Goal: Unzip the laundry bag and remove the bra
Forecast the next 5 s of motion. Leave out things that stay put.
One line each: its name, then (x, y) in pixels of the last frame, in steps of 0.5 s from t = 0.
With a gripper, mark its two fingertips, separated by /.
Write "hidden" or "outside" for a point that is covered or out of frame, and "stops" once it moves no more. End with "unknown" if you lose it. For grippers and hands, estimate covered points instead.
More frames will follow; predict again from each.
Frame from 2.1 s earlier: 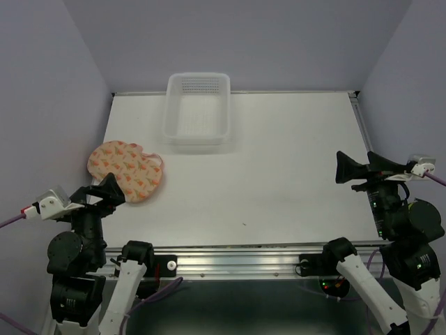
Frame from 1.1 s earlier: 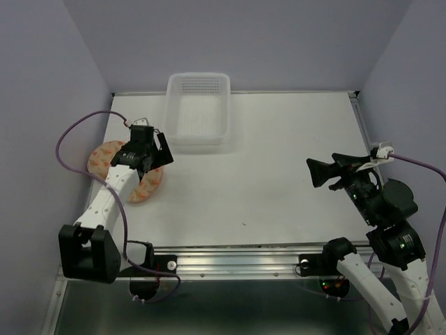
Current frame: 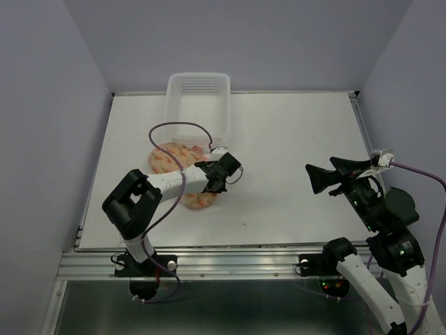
peach floral laundry bag: (185, 174) (242, 188) (254, 183) (254, 183) (254, 183) (254, 183) (249, 186) (238, 187) (225, 185) (222, 184) (222, 182)
robot's left gripper: (214, 187)/(214, 187) (273, 199)/(282, 201) (257, 177)/(280, 178) (235, 205)/(253, 198) (242, 207)/(256, 195) (240, 204)/(252, 192) (241, 199)/(241, 199) (228, 199)/(228, 199) (218, 194)/(218, 194) (215, 190)/(215, 190) (216, 189)/(216, 189)
robot's right gripper: (307, 163)/(329, 156) (306, 163)/(328, 156) (313, 161)/(335, 159) (309, 162)/(331, 160) (309, 164)/(331, 161) (306, 165)/(328, 161) (303, 167)/(323, 163) (281, 182)/(297, 179) (263, 196)/(275, 192) (250, 209)/(258, 205) (244, 202)/(250, 199)

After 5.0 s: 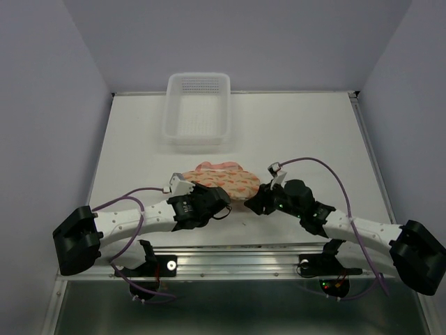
peach floral laundry bag: (222, 182) (221, 181) (222, 181) (220, 181) (210, 186) (211, 186) (206, 187) (201, 185) (200, 184) (202, 185) (201, 190)
robot's left gripper: (216, 189)/(216, 189) (216, 189)/(216, 189) (218, 188)/(218, 188) (215, 190)/(215, 190) (200, 199)/(201, 198) (199, 193)/(219, 184) (195, 200)/(216, 192) (212, 194)/(234, 199) (219, 200)/(236, 209) (228, 202)/(230, 203) (230, 206)/(230, 206)
robot's right gripper: (244, 202)/(250, 199) (242, 201)/(248, 199) (243, 196)/(244, 195) (250, 191)/(250, 191) (256, 198)/(256, 198) (242, 206)/(242, 206) (239, 205)/(239, 205) (239, 203)/(239, 203) (239, 202)/(239, 202) (241, 200)/(241, 200) (261, 184)/(261, 184)

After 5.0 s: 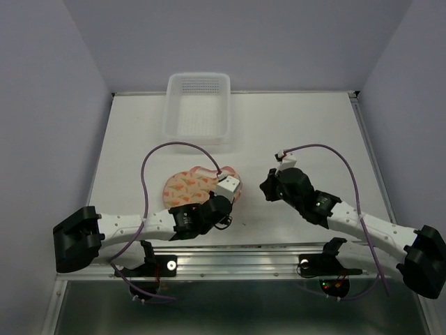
robot's left gripper: (230, 206)/(230, 206) (231, 206)/(231, 207) (230, 204)/(230, 204) (232, 203)/(232, 203) (232, 203)/(233, 203) (233, 203)/(234, 203) (232, 204)/(233, 204) (232, 204)/(233, 204) (232, 204)/(232, 204) (234, 204)/(235, 205) (218, 203)/(230, 206)
robot's right gripper: (261, 184)/(261, 184) (247, 193)/(254, 188) (238, 186)/(248, 181) (234, 187)/(241, 184) (236, 188)/(238, 187) (239, 189)/(241, 188) (240, 190)/(241, 189) (240, 190)/(241, 189) (241, 191)/(242, 191) (253, 185)/(253, 185) (261, 180)/(261, 180)

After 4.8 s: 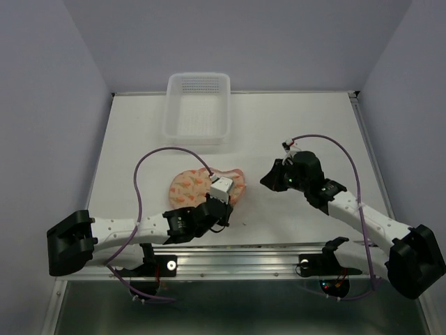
peach floral laundry bag: (206, 191) (187, 194) (186, 197) (188, 196) (188, 194) (190, 192) (198, 190) (202, 190) (204, 191) (207, 191) (207, 193)
robot's left gripper: (231, 207)/(232, 207) (220, 201)/(229, 204) (220, 184)/(244, 186) (209, 189)/(228, 191) (218, 187)/(224, 187) (222, 195)/(222, 195) (230, 197)/(230, 197) (233, 198)/(233, 198) (234, 199)/(234, 199) (234, 200)/(234, 200) (233, 206)/(233, 206)
robot's right gripper: (260, 180)/(260, 180) (255, 185)/(258, 185) (252, 188)/(266, 186) (270, 179)/(288, 181) (272, 182)/(290, 185) (258, 191)/(273, 187) (246, 191)/(250, 187) (239, 193)/(242, 189) (240, 192)/(241, 191) (246, 191)/(246, 190) (257, 184)/(257, 184)

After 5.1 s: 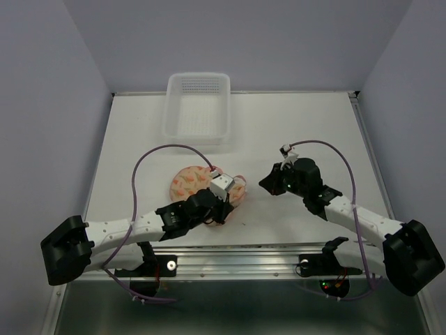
peach floral laundry bag: (207, 193) (206, 194) (205, 195) (205, 195) (206, 195) (208, 194) (215, 190) (214, 190) (213, 190) (216, 189) (237, 179)
robot's left gripper: (232, 206)/(233, 207) (230, 207)/(231, 207) (229, 206)/(230, 207) (229, 205)/(230, 206) (229, 206)/(230, 206) (229, 205)/(230, 206) (230, 205)/(233, 207) (223, 196)/(242, 208) (231, 198)/(245, 207) (239, 203)/(239, 203) (226, 203)/(235, 207)
robot's right gripper: (258, 183)/(258, 183) (249, 193)/(257, 189) (240, 189)/(246, 188) (238, 189)/(243, 189) (240, 189)/(241, 189) (242, 188)/(242, 188) (253, 184)/(253, 184) (249, 192)/(249, 192) (245, 192)/(245, 192) (249, 190)/(249, 190) (257, 182)/(257, 182)

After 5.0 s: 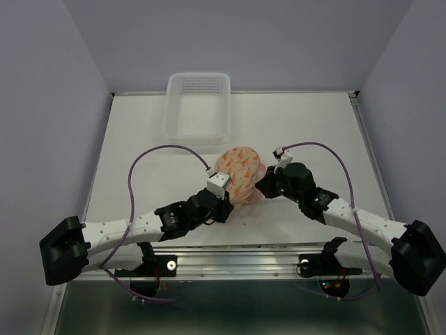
peach floral laundry bag: (237, 179) (244, 181) (244, 183) (243, 185) (238, 190) (229, 195) (222, 198) (221, 196) (217, 188) (210, 184) (210, 184)
robot's left gripper: (229, 204)/(233, 206) (225, 190)/(244, 202) (235, 189)/(249, 198) (238, 196)/(238, 196) (216, 192)/(233, 200) (222, 186)/(242, 199) (239, 193)/(239, 194) (233, 196)/(233, 196) (215, 183)/(231, 192) (226, 181)/(242, 196) (234, 193)/(241, 200)
robot's right gripper: (257, 182)/(257, 182) (252, 186)/(252, 186) (250, 188)/(250, 188) (256, 185)/(256, 185) (262, 181)/(262, 181) (247, 189)/(247, 189) (244, 190)/(244, 190) (262, 177)/(262, 177) (254, 184)/(254, 184) (240, 195)/(240, 195) (240, 194)/(240, 194)

